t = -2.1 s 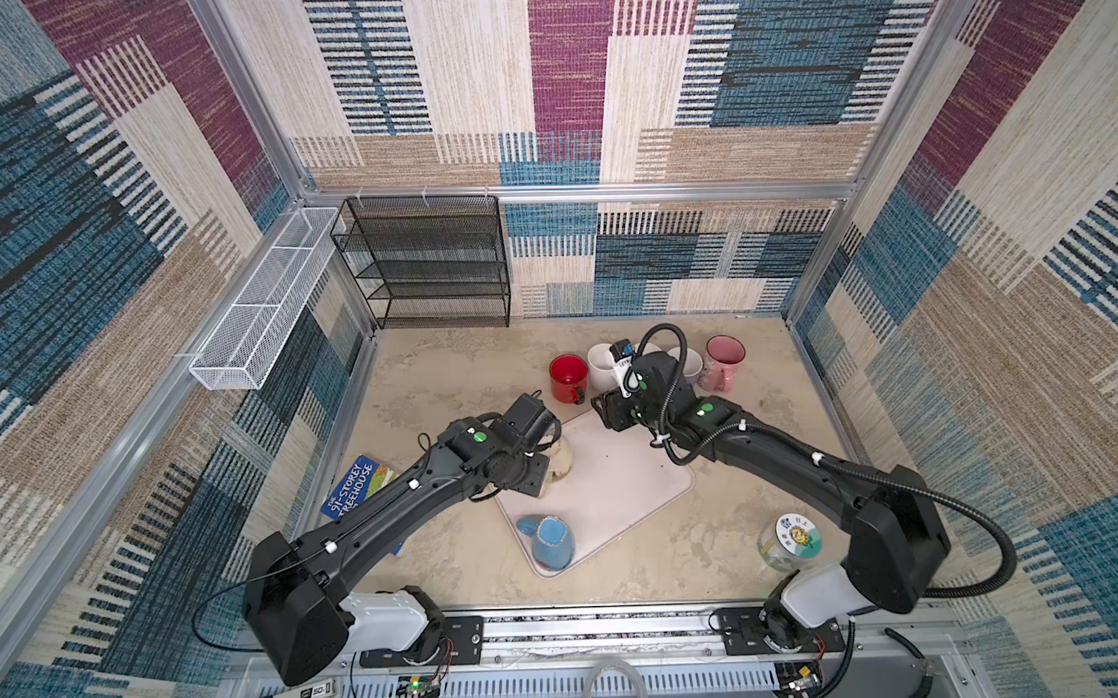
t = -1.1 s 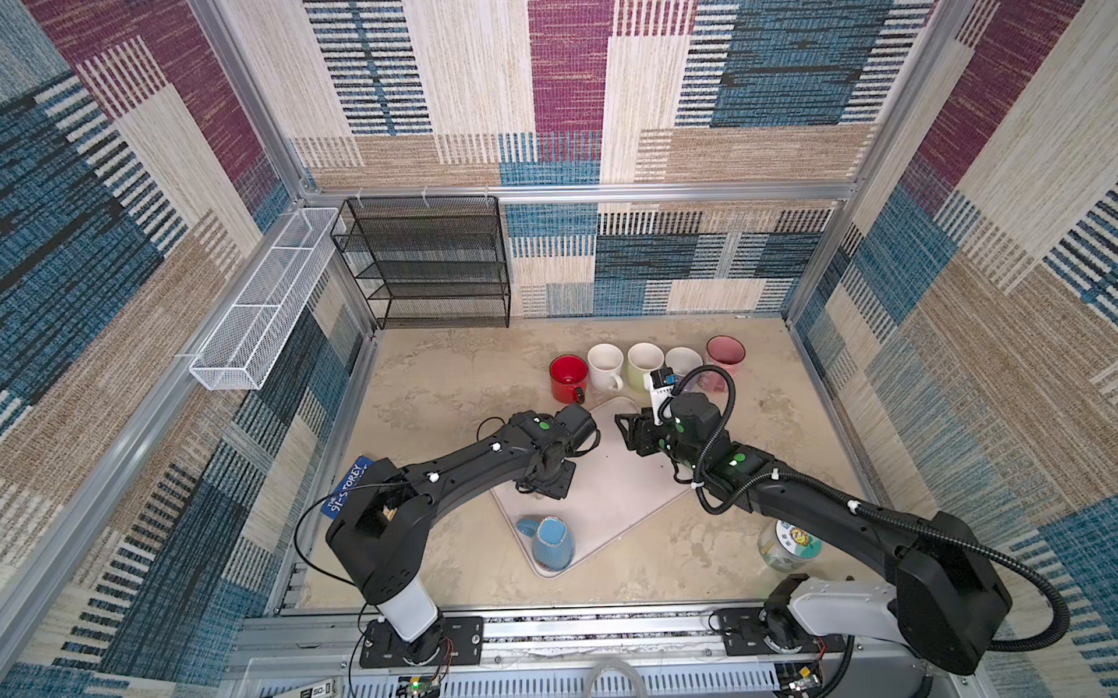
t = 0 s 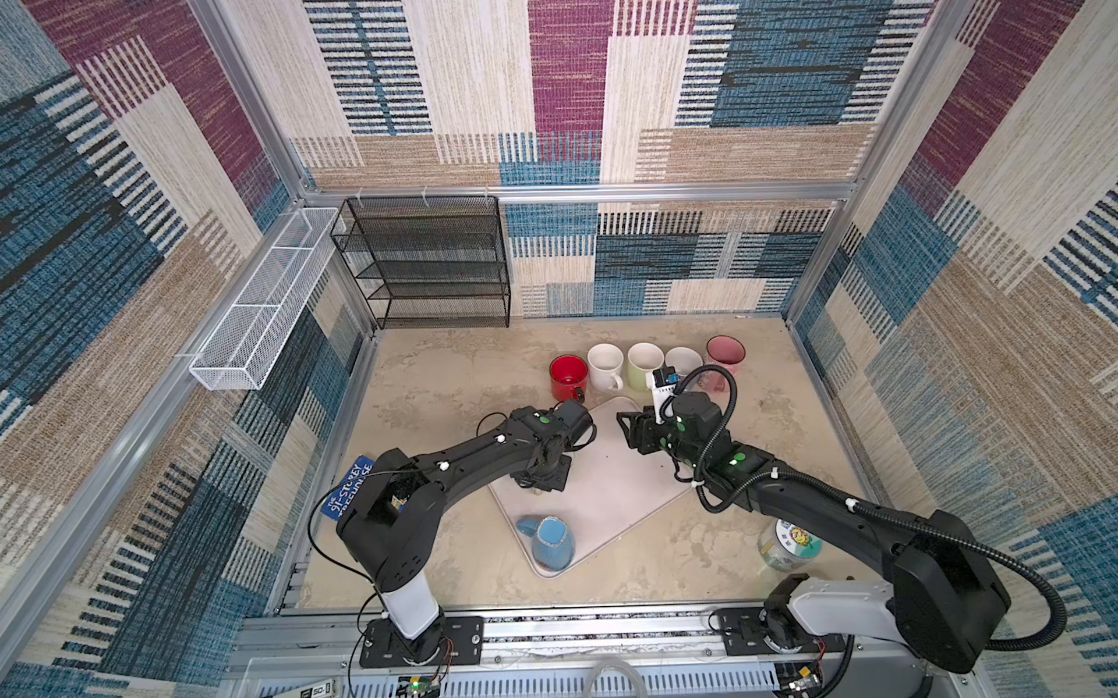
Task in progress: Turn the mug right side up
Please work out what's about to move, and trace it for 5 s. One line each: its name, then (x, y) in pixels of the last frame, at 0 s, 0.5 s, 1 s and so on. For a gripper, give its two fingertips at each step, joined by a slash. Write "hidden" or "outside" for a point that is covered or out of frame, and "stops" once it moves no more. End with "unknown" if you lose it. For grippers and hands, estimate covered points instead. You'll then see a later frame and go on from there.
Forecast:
robot's left gripper: (536, 479)/(543, 481) (536, 473)/(544, 475) (537, 461)/(546, 463) (541, 441)/(549, 443) (558, 425)/(566, 424) (576, 407)/(582, 406) (580, 402)/(585, 401) stops
robot's right gripper: (619, 415)/(644, 410) (619, 417)/(644, 411) (623, 421)/(646, 416) (622, 439)/(637, 434) (612, 451)/(619, 447) (608, 436)/(610, 432) (603, 415)/(602, 413) (596, 404)/(595, 403) stops

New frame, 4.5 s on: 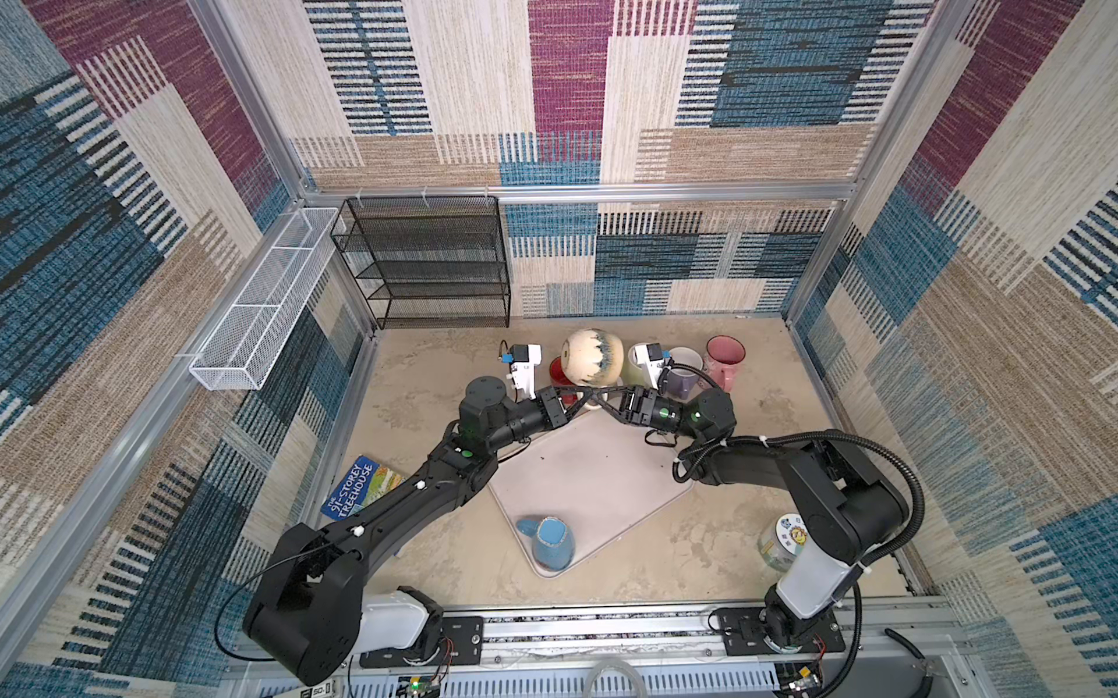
beige mug: (592, 361) (594, 366) (587, 372) (566, 379) (532, 382) (523, 379) (525, 382) stops
robot's left gripper: (588, 392)/(591, 391) (581, 396)/(589, 393) (555, 400)/(571, 398) (515, 411)/(539, 410) (475, 427)/(506, 427) (452, 444)/(485, 447) (450, 453)/(482, 456) (451, 454)/(483, 458) (451, 454)/(483, 458) (453, 455)/(484, 459) (467, 460)/(496, 465)
robot's right gripper: (591, 393)/(590, 394) (593, 398)/(592, 398) (593, 400)/(594, 400) (570, 408)/(573, 407) (536, 409)/(542, 407) (531, 400)/(538, 398) (536, 405)/(542, 402) (537, 406)/(544, 403) (539, 407)/(545, 404) (542, 412)/(548, 408) (535, 405)/(549, 397)

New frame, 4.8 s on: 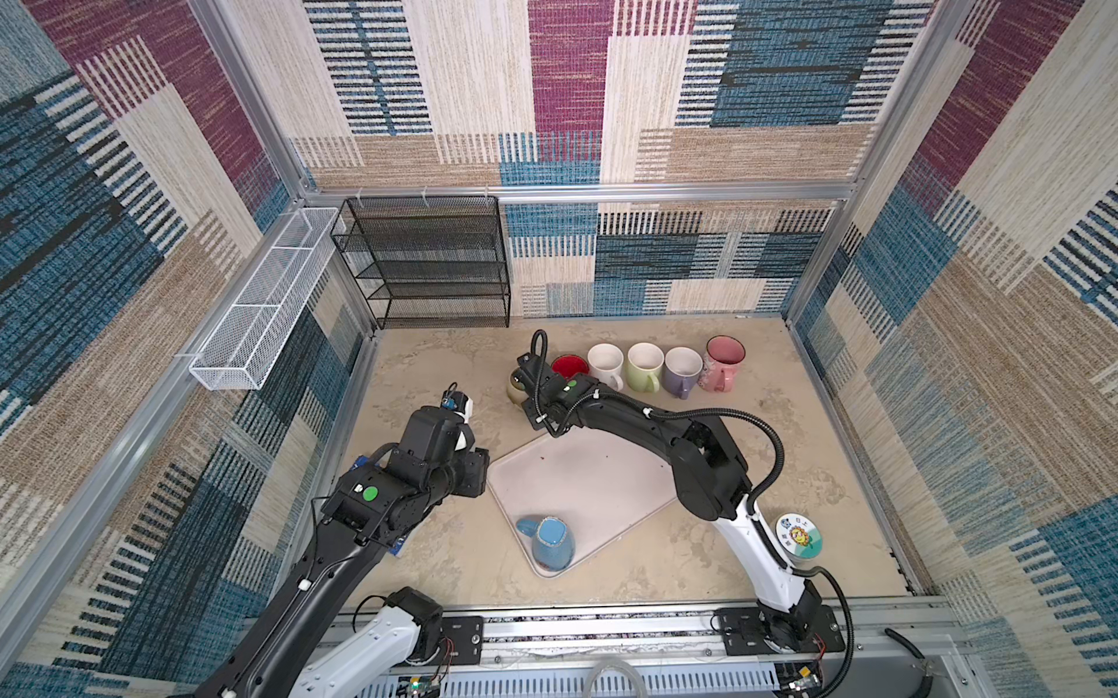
blue mug: (548, 541) (548, 541) (548, 541) (548, 541) hidden hidden (611, 469) (613, 467) (614, 460) stops
robot's left gripper: (457, 456)/(487, 460) (485, 472)/(512, 479) (519, 511)/(527, 515) (517, 554)/(536, 563) (546, 546)/(566, 556) (574, 505)/(594, 510) (603, 473)/(622, 478) (575, 453)/(592, 454) (577, 470)/(590, 470) (585, 476)/(599, 476) (584, 472)/(598, 476)
robot's right gripper: (538, 408)/(549, 402) (542, 403)/(562, 393) (575, 413)/(596, 404) (587, 422)/(609, 414) (603, 427)/(626, 421) (623, 438)/(647, 434) (634, 447)/(658, 444) (625, 475)/(649, 471) (623, 472)/(648, 469) (632, 457)/(657, 455) (654, 460)/(680, 461)

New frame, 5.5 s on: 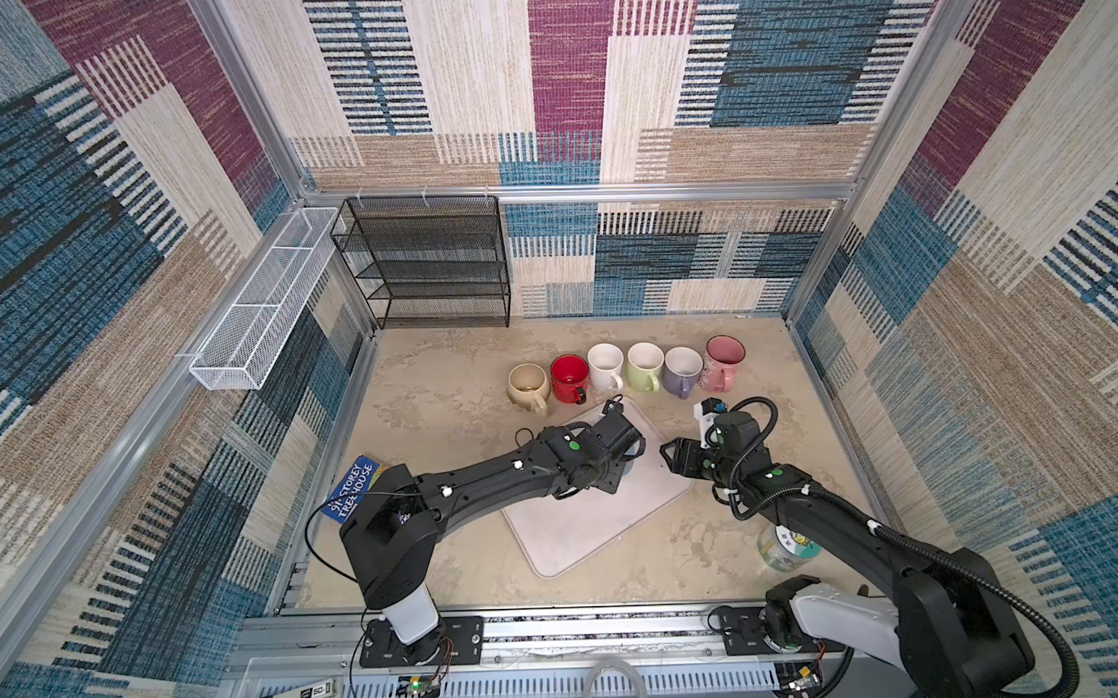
blue mug: (617, 452) hidden hidden hidden hidden (599, 438) (593, 410) (593, 389) (597, 377) (600, 371) (601, 365)
robot's left gripper: (595, 463)/(609, 469) (603, 459)/(618, 465) (607, 463)/(620, 469) (609, 465)/(614, 468) (604, 462)/(610, 464) (586, 453)/(592, 454) (580, 429)/(585, 429) (586, 408)/(590, 407) (591, 398)/(594, 397) (596, 395)/(599, 395) (599, 390)/(601, 390)
robot's right gripper: (660, 450)/(685, 454) (661, 451)/(685, 455) (662, 452)/(686, 456) (662, 451)/(686, 455) (662, 451)/(685, 454) (652, 455)/(671, 456) (636, 457)/(645, 456) (631, 437)/(634, 435) (624, 412)/(625, 410) (612, 400)/(612, 399) (605, 393)/(605, 393)

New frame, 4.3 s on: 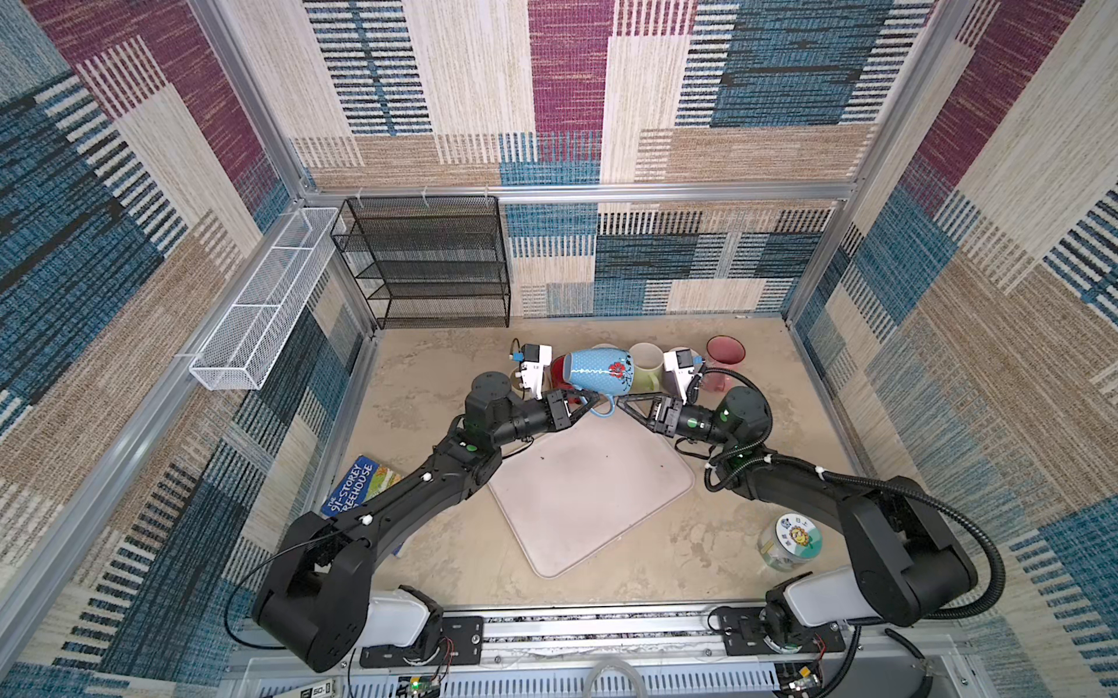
blue mug: (599, 373) (600, 367) (601, 363) (603, 364) (595, 363) (560, 367) (519, 378) (499, 386) (496, 395) (496, 401) (492, 405)
robot's left gripper: (594, 397)/(597, 396) (598, 392)/(600, 391) (601, 389)/(603, 388) (596, 393)/(602, 392) (556, 397)/(570, 394) (485, 408)/(513, 405) (426, 433)/(462, 433) (425, 444)/(461, 445) stops
robot's right gripper: (618, 402)/(618, 400) (607, 396)/(607, 395) (605, 391)/(605, 391) (607, 392)/(607, 392) (609, 392)/(610, 392) (569, 390)/(573, 389) (530, 402)/(536, 399) (510, 407)/(516, 404) (506, 415)/(512, 411) stops

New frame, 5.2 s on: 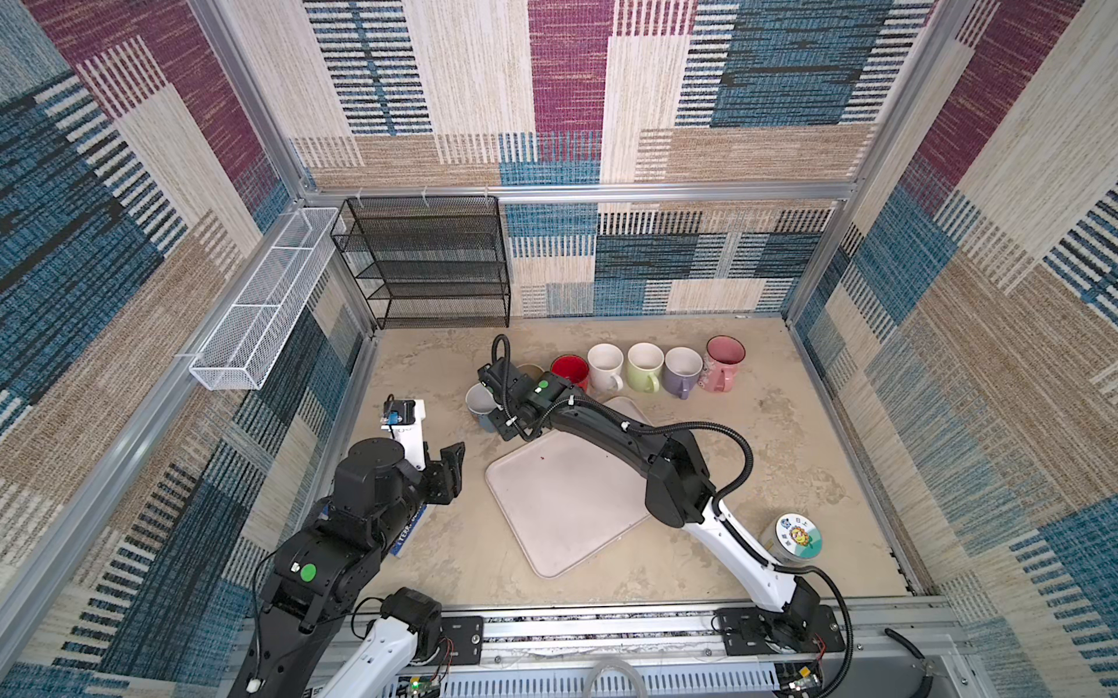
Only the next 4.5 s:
robot's left gripper: (428, 445)/(463, 445) (427, 445)/(463, 445) (426, 444)/(462, 442) (420, 453)/(455, 449) (402, 453)/(454, 445) (409, 444)/(456, 438) (427, 426)/(470, 422) (424, 423)/(467, 420) (423, 428)/(465, 425) (422, 418)/(464, 415)
robot's right gripper: (502, 422)/(513, 414) (492, 413)/(515, 397) (504, 403)/(534, 382) (584, 404)/(625, 386) (686, 405)/(736, 409) (754, 417)/(802, 438) (752, 416)/(800, 434) (743, 403)/(792, 417) (734, 421)/(783, 429) (731, 401)/(778, 407)

